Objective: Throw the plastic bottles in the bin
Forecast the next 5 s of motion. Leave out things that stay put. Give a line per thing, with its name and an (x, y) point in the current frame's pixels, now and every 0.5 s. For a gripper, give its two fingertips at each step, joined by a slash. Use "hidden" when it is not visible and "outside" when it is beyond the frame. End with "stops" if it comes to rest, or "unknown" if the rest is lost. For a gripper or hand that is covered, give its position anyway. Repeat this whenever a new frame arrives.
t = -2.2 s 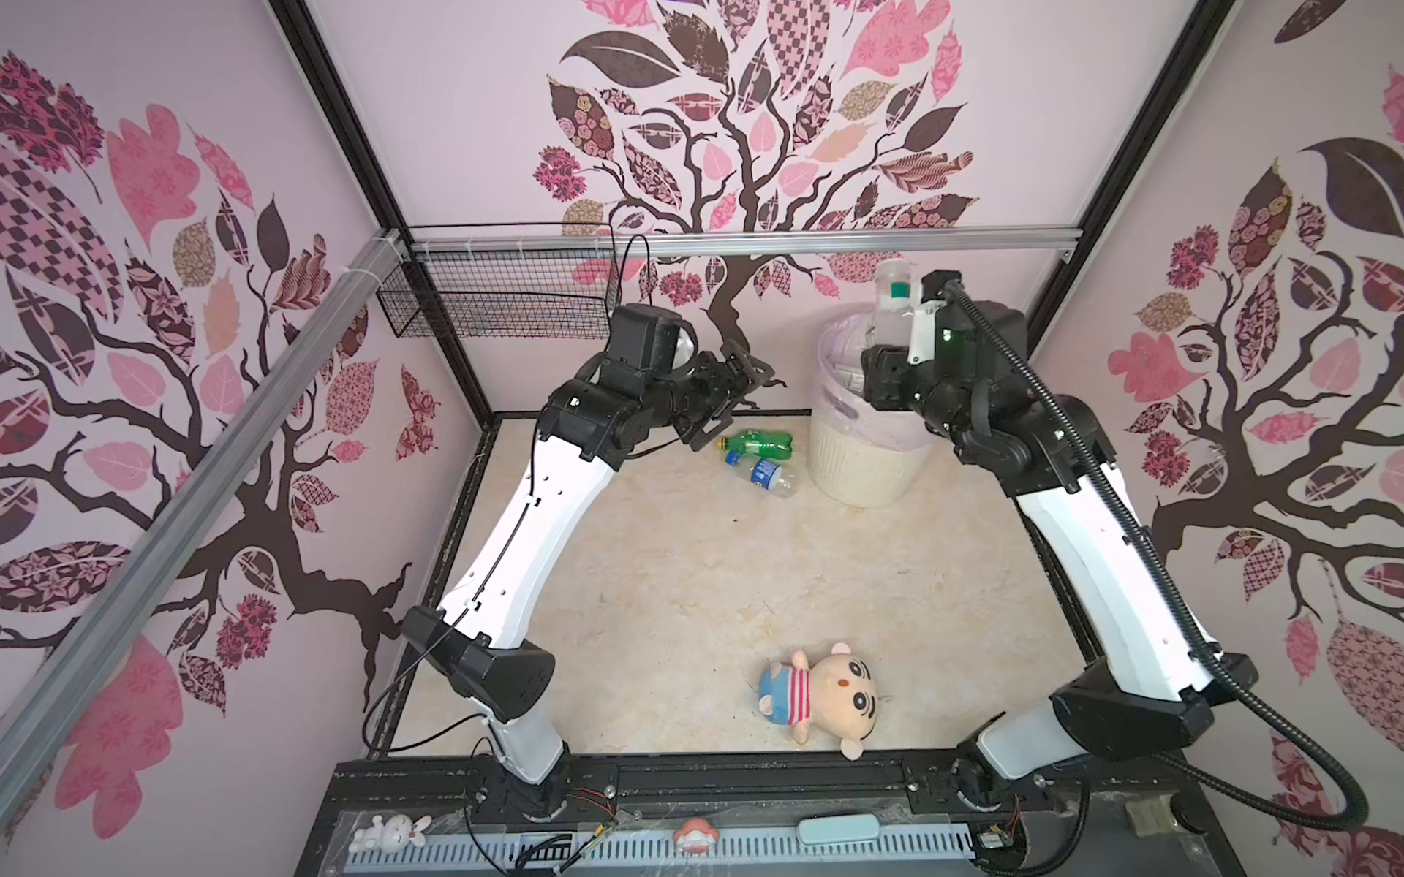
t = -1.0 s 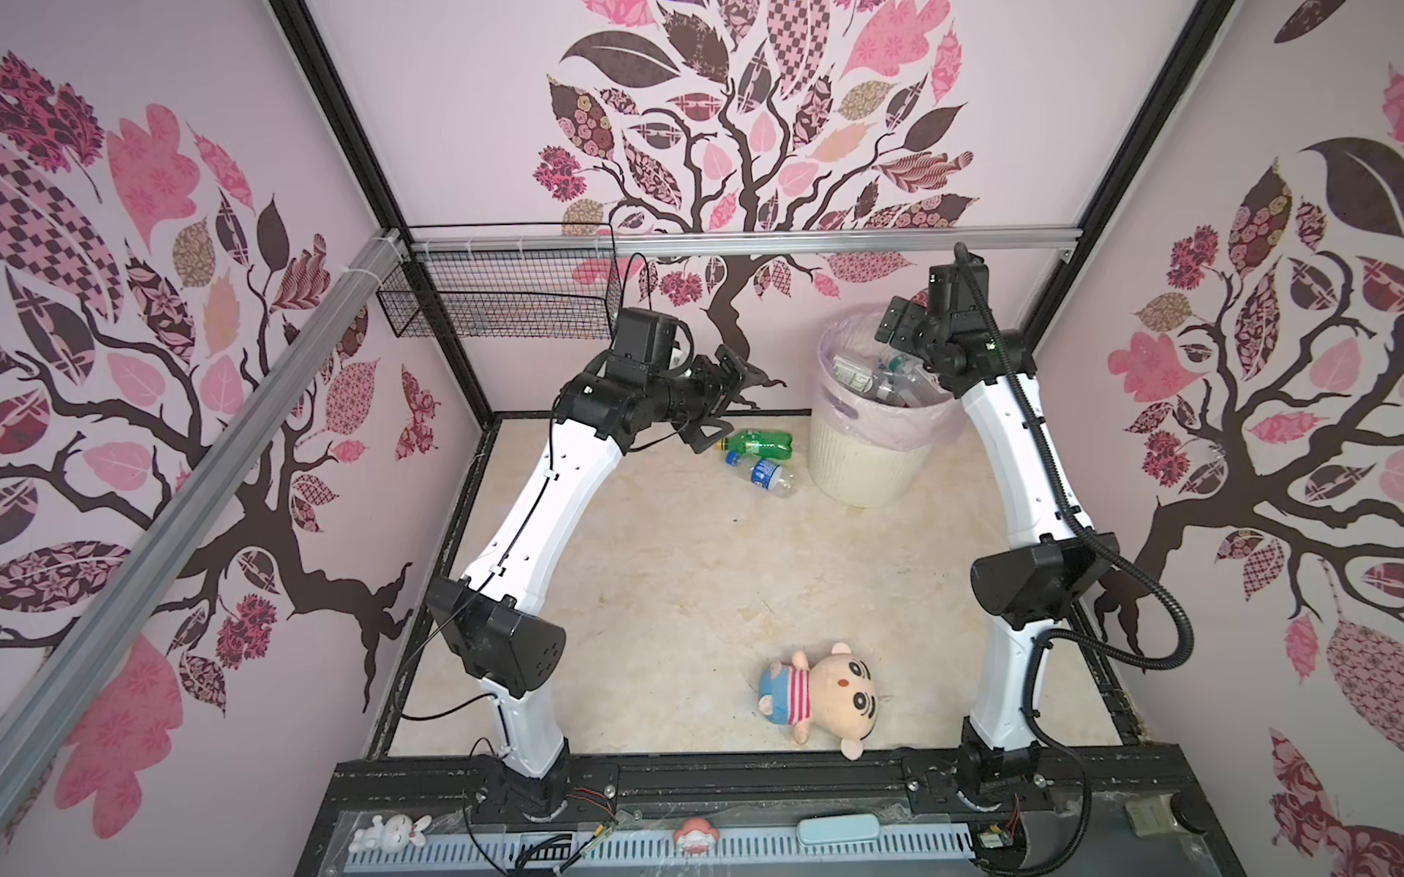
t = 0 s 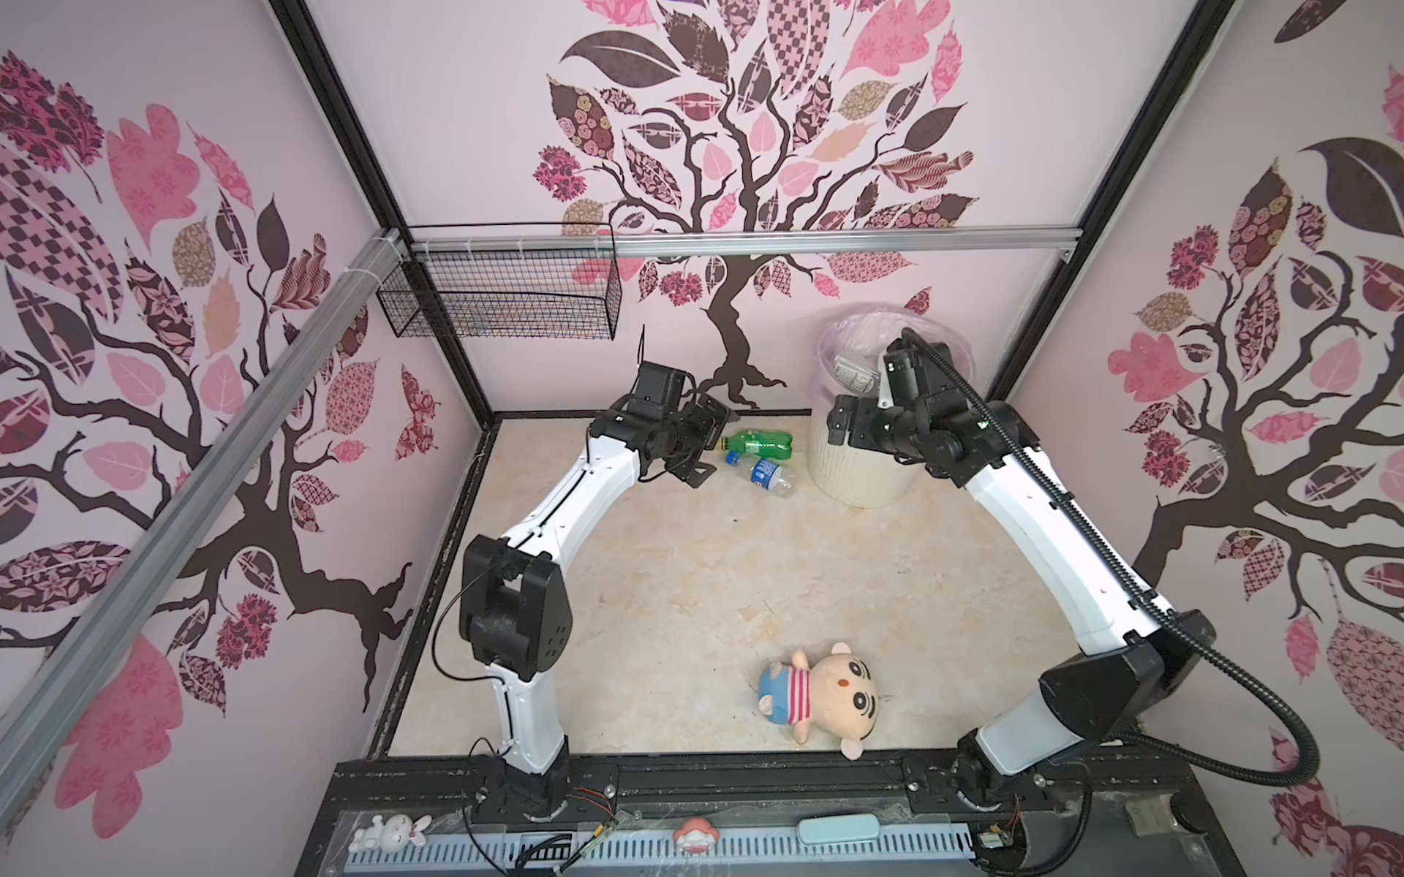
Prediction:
clear bottle with blue label: (761, 471) (761, 471) (761, 471) (761, 475) (760, 481) (761, 483) (769, 475) (776, 471) (785, 465) (840, 396) (918, 304)
robot's left gripper: (715, 467)/(737, 419) (731, 478)/(751, 435) (753, 494)/(773, 458) (757, 487)/(774, 461) (755, 495)/(769, 478) (758, 482)/(770, 463) (768, 482)/(780, 461) (774, 479)/(785, 457) (785, 476)/(797, 450) (759, 426)/(778, 371) (749, 384)/(766, 325)
robot's right gripper: (830, 418)/(888, 428) (832, 460)/(890, 465) (833, 462)/(892, 466) (836, 463)/(895, 466) (836, 461)/(895, 463) (820, 481)/(874, 485) (793, 468)/(839, 474) (784, 472)/(820, 479) (784, 469)/(808, 474) (801, 420)/(828, 426) (918, 300)/(955, 315)

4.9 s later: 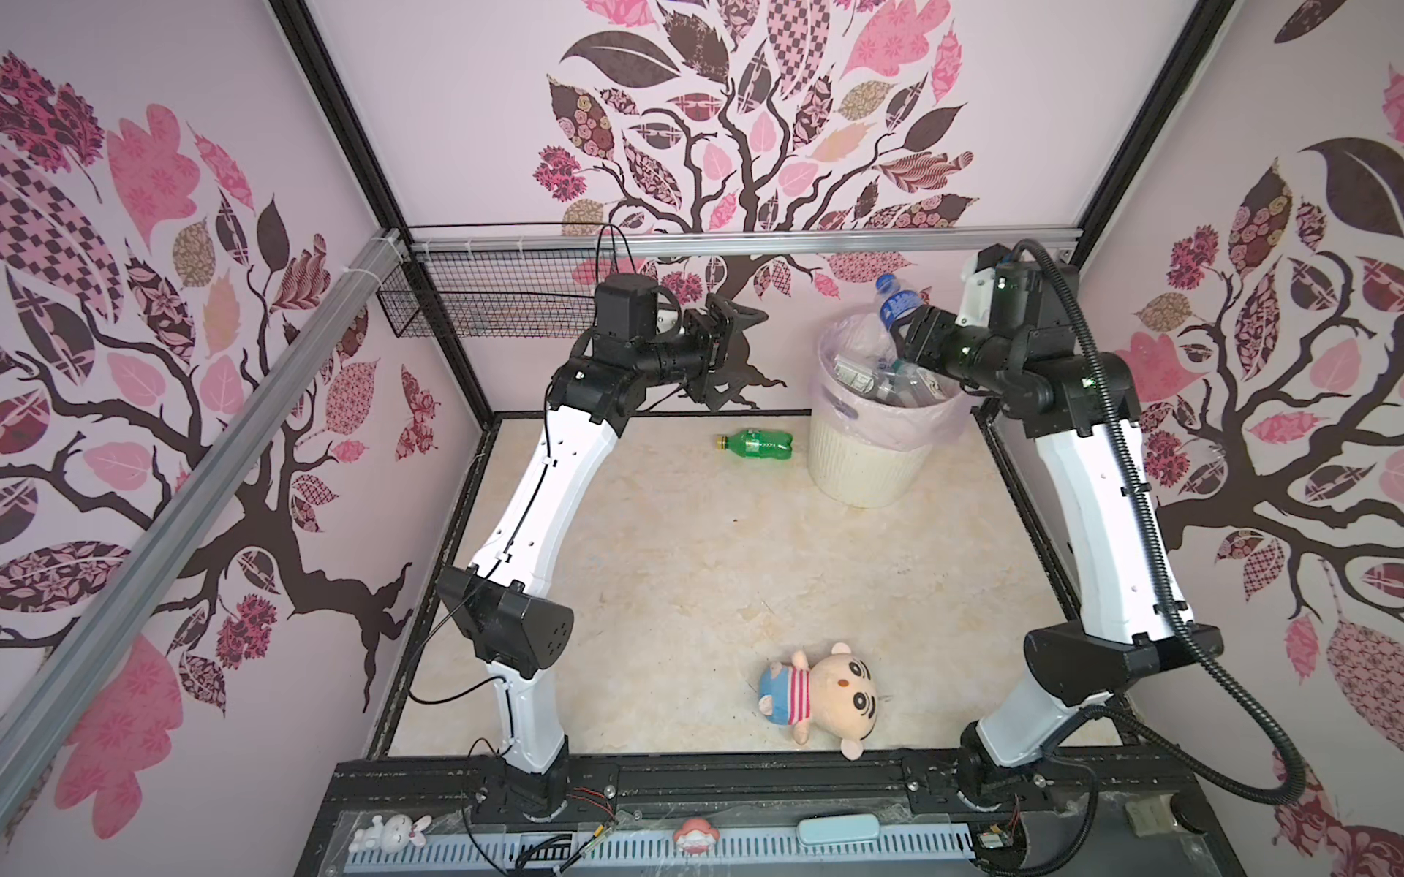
clear bottle with blue label: (904, 318) (923, 308) (891, 360) stops
green plastic bottle: (757, 443) (757, 443) (757, 443) (757, 443) (757, 443) (757, 443) (757, 443) (759, 449) (760, 460) (753, 462) (756, 492)
robot's left gripper: (747, 375)/(763, 316) (743, 417)/(762, 360) (736, 428)/(756, 373) (731, 444)/(751, 398) (719, 462)/(731, 420) (716, 454)/(718, 419) (717, 450)/(718, 424) (721, 450)/(722, 437) (722, 458)/(725, 446) (715, 437)/(723, 425) (714, 458)/(725, 447)
robot's right gripper: (892, 327)/(927, 340) (879, 319)/(933, 338) (895, 349)/(955, 371) (867, 411)/(926, 427) (848, 443)/(906, 450) (836, 441)/(893, 443) (836, 442)/(894, 443) (839, 440)/(897, 442) (835, 443)/(893, 444) (833, 465)/(888, 466) (796, 486)/(841, 482)

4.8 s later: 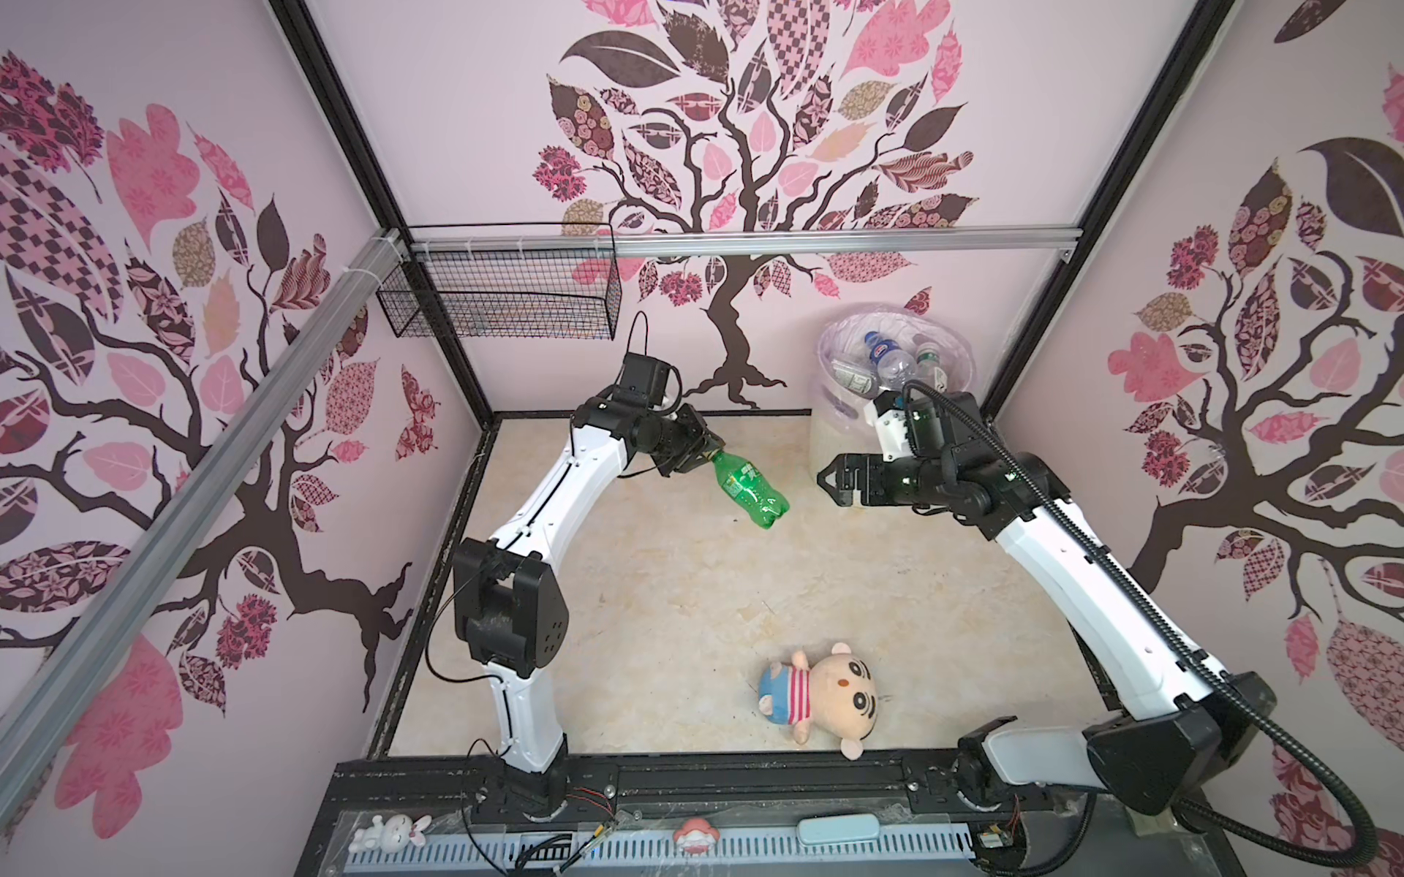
green plastic bottle: (748, 487) (769, 501) (772, 496) (797, 430) (906, 283) (858, 379) stops
robot's left gripper: (710, 455)/(721, 444) (734, 464)/(744, 453) (742, 460)/(752, 448) (702, 401)/(730, 351) (698, 399)/(725, 347) (702, 414)/(729, 362) (699, 413)/(730, 364) (603, 422)/(652, 387) (498, 541)/(549, 509) (504, 556)/(554, 535) (506, 542)/(555, 521)
robot's right gripper: (817, 480)/(867, 480) (776, 490)/(815, 483) (758, 511)/(782, 504) (779, 450)/(809, 446) (879, 301)/(919, 308) (857, 341)/(914, 351) (887, 326)/(951, 340) (889, 434)/(950, 445) (905, 511)/(962, 522) (909, 515)/(964, 527) (902, 527)/(958, 537)

